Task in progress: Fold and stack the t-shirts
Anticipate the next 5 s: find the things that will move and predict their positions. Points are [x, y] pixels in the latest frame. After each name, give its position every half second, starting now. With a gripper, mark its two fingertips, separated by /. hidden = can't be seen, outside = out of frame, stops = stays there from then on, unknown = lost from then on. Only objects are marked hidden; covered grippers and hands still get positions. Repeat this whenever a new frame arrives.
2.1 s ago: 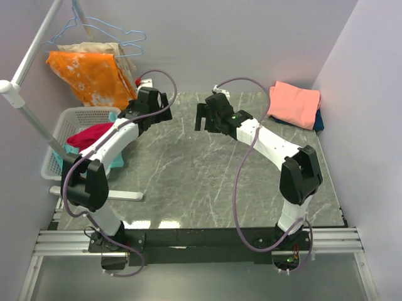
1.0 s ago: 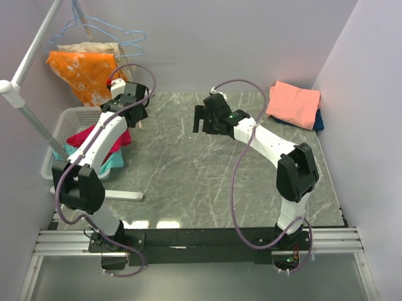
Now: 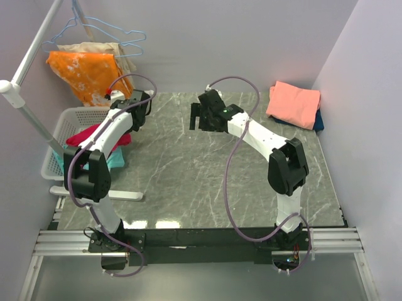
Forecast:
crimson red t-shirt: [99, 139] [111, 118] [125, 108] [154, 173] [155, 174] [155, 174] [155, 174] [155, 174] [156, 170] [158, 157] [178, 140]
robot's left gripper: [114, 133]/[114, 133] [110, 105]/[110, 105] [117, 79]/[128, 77] [162, 93]/[172, 95] [136, 87]/[147, 84] [115, 99]/[123, 93] [119, 119]/[127, 113] [114, 122]/[123, 115] [114, 122]/[123, 115] [115, 123]/[124, 116] [119, 121]/[128, 114]
robot's right gripper: [192, 128]/[210, 129] [192, 127]/[209, 128] [196, 122]/[213, 125] [200, 122]/[217, 124] [166, 158]/[179, 150] [145, 169]/[154, 159] [137, 191]/[144, 181] [140, 188]/[147, 178] [143, 176]/[147, 172] [157, 161]/[157, 161] [192, 85]/[192, 85]

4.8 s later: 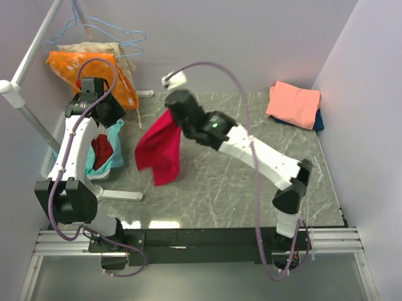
crimson red t-shirt: [160, 148] [214, 122] [211, 103] [249, 102] [249, 99] [245, 103] [240, 104] [235, 105] [236, 107] [235, 108] [240, 122]
robot's left gripper: [116, 121]/[125, 115] [137, 117]/[146, 112] [162, 118]/[172, 116] [185, 133]/[194, 129] [209, 142]/[215, 135] [214, 137]/[215, 123] [219, 127]/[219, 113] [212, 138]/[216, 123] [224, 135]/[226, 122] [228, 131]/[229, 123] [213, 138]/[216, 125]
robot's right gripper: [180, 109]/[180, 109] [206, 66]/[206, 66] [246, 28]/[246, 28] [275, 20]/[275, 20] [276, 20]/[276, 20] [274, 21]/[274, 21] [267, 24]/[267, 24] [259, 28]/[259, 28] [254, 31]/[254, 31] [252, 34]/[252, 34] [251, 61]/[251, 61]

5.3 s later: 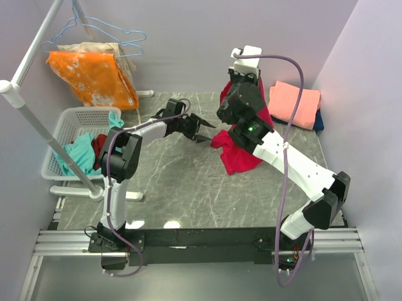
crimson red t-shirt: [244, 131] [239, 134] [241, 138] [244, 143] [238, 142] [205, 118] [199, 121] [193, 126] [201, 130] [201, 145] [202, 159]
robot's left gripper: [212, 140]/[216, 129] [209, 149]/[215, 141] [208, 143]/[215, 137] [213, 144]/[213, 144] [196, 138]/[196, 138] [144, 82]/[144, 82] [104, 81]/[104, 81] [107, 91]/[107, 91] [108, 91]/[108, 91] [93, 97]/[93, 97] [142, 123]/[142, 123]
robot's right gripper: [257, 71]/[257, 71] [254, 73]/[254, 73] [257, 80]/[257, 80] [272, 92]/[272, 92] [275, 98]/[275, 98] [275, 101]/[275, 101] [292, 110]/[292, 110] [296, 116]/[296, 116] [298, 122]/[298, 122] [289, 127]/[289, 127] [273, 145]/[273, 145]

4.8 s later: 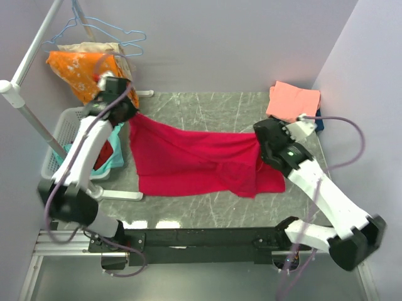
crimson red t-shirt: [201, 161] [204, 156] [212, 143] stops
robot's left gripper: [132, 113]/[132, 113] [145, 106]/[145, 106] [152, 105]/[152, 105] [154, 111]/[154, 111] [154, 115]/[154, 115] [154, 116]/[154, 116] stops
robot's right gripper: [276, 136]/[276, 136] [275, 128]/[275, 128] [270, 113]/[280, 122] [259, 132]/[266, 137] [253, 157]/[261, 163] [256, 162]/[265, 168] [255, 163]/[260, 167] [260, 164]/[260, 164] [258, 161]/[263, 165] [257, 165]/[261, 168] [257, 166]/[258, 167]

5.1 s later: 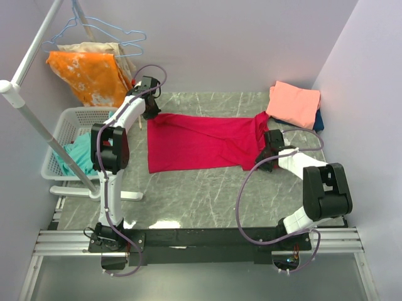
crimson red t-shirt: [212, 142] [212, 143] [212, 143] [212, 142] [211, 132] [213, 120] [226, 121] [228, 129] [216, 134] [233, 113] [235, 123]
robot's left gripper: [153, 118]/[153, 118] [153, 118]/[153, 118] [153, 117]/[153, 117] [150, 109]/[150, 109] [139, 98]/[139, 98] [113, 74]/[113, 74] [112, 75]/[112, 75] [85, 78]/[85, 78] [130, 66]/[130, 66] [121, 61]/[121, 61] [97, 77]/[97, 77]
robot's right gripper: [257, 166]/[257, 166] [257, 166]/[259, 167] [259, 164]/[259, 164] [273, 124]/[273, 124] [298, 89]/[298, 89] [326, 72]/[326, 72] [357, 81]/[357, 81] [390, 97]/[390, 97] [322, 51]/[322, 51] [344, 62]/[344, 62] [398, 105]/[398, 105]

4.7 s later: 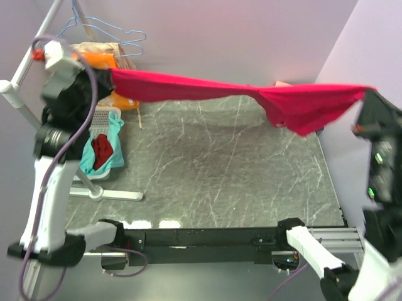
crimson red t-shirt: [244, 100] [229, 139] [215, 160] [209, 158] [210, 149] [210, 149] [210, 150] [210, 150] [211, 153] [212, 155] [212, 157]
robot's left gripper: [108, 69]/[108, 69] [93, 72]/[93, 72] [137, 96]/[137, 96] [144, 115]/[161, 110] [140, 103]/[158, 96] [139, 140]/[158, 134] [140, 163]/[158, 157] [139, 165]/[158, 159] [135, 171]/[155, 165] [140, 174]/[160, 169] [136, 181]/[155, 173]
robot's right gripper: [369, 84]/[369, 84] outside [302, 82]/[302, 82] [256, 73]/[267, 77] [262, 74]/[278, 82] [258, 138]/[273, 145] [250, 167]/[266, 173] [252, 178]/[267, 184] [256, 184]/[270, 190] [257, 187]/[271, 195] [260, 190]/[273, 198]

